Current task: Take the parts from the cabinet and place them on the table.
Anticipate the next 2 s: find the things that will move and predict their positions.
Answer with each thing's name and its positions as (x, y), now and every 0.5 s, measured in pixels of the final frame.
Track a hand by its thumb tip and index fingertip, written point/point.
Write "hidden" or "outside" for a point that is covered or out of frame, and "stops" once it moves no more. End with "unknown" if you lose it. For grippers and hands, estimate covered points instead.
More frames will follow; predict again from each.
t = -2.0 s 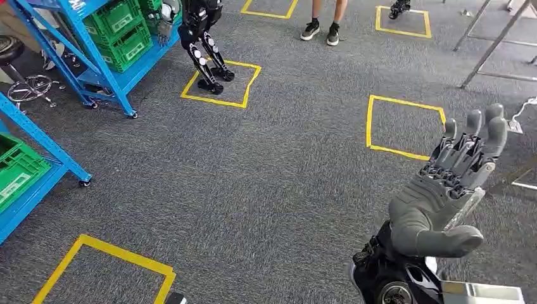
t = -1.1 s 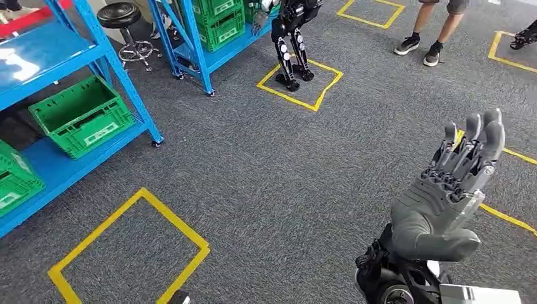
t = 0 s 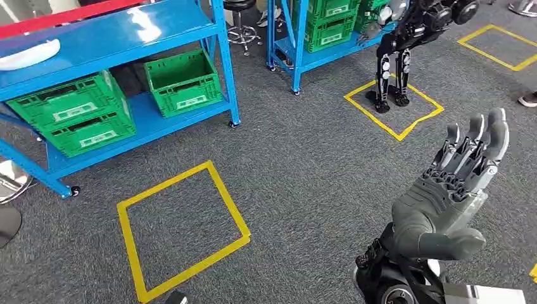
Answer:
right five-fingered robot hand: (482, 241)/(500, 123) (489, 244)/(508, 124) (442, 253)/(455, 175) (396, 262)/(402, 226) (368, 267)/(370, 257)

